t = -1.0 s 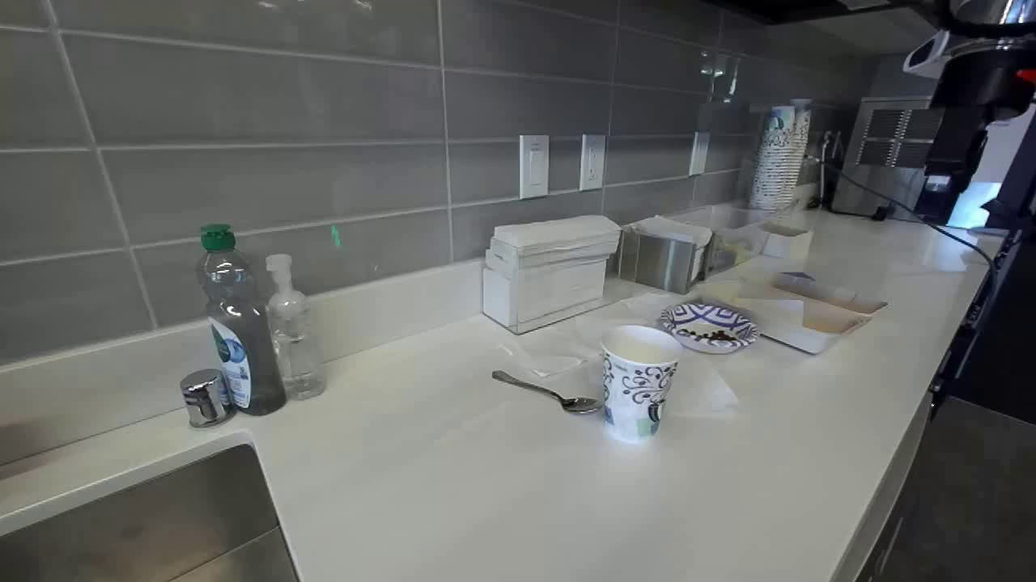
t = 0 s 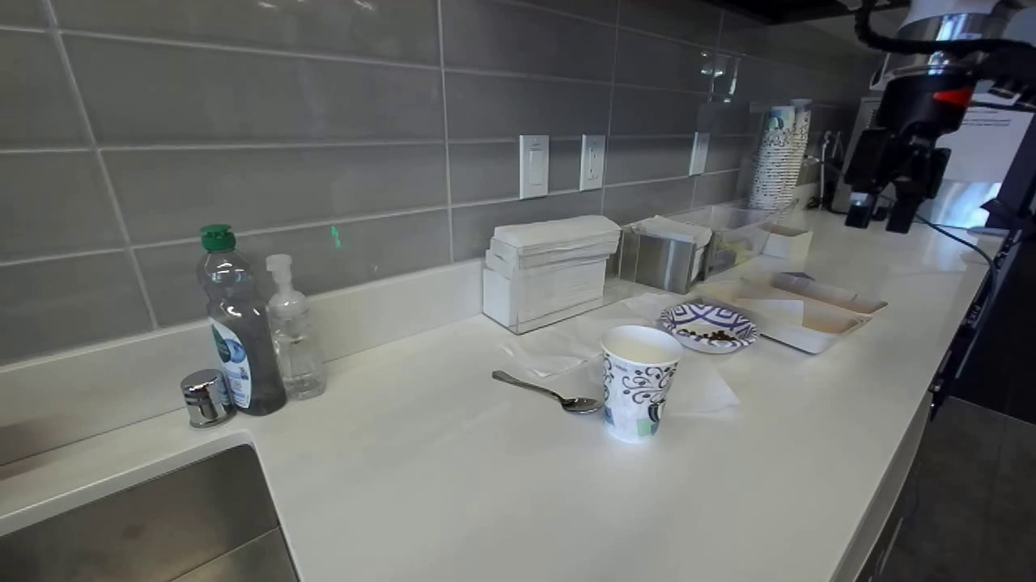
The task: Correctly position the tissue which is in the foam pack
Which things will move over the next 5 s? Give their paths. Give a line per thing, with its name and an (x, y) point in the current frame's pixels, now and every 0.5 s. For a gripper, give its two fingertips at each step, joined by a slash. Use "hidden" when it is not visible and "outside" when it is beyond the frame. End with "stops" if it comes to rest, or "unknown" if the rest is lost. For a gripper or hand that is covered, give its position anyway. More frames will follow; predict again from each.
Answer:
gripper: (895, 232)/(858, 229) (825, 261)/(801, 260) (775, 272)/(774, 272) (746, 294)/(745, 294) (746, 310)/(731, 306) (733, 309)/(718, 305) (733, 314)/(716, 309) (729, 317)/(721, 315) (725, 314)/(725, 314) (721, 307)/(720, 307) (714, 301)/(714, 301)

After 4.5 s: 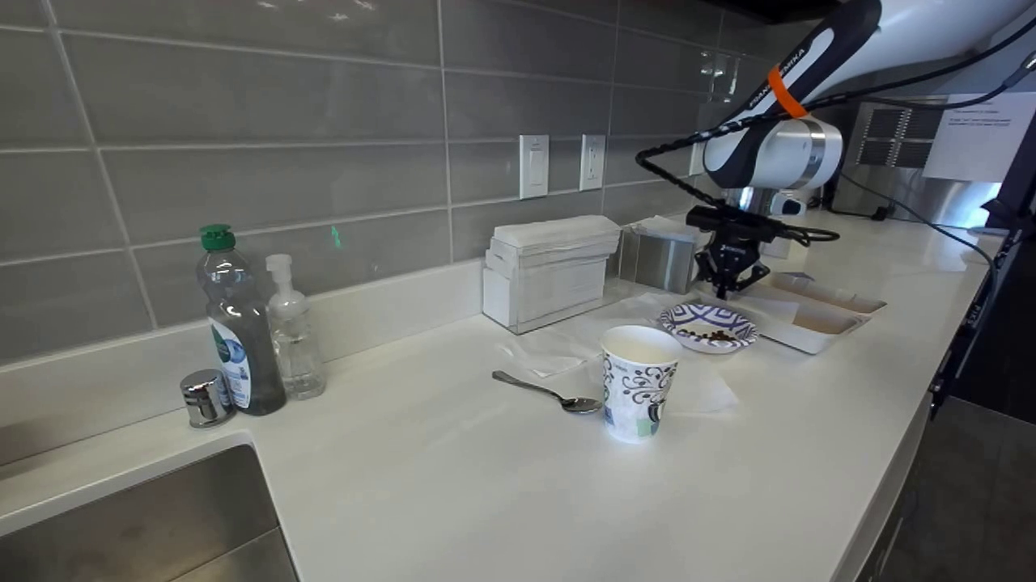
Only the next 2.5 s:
gripper: (721, 307)/(721, 307) (715, 301)/(714, 301) (713, 306)/(710, 304) (729, 296)/(700, 284) (774, 277)/(722, 263) (828, 233)/(774, 224)

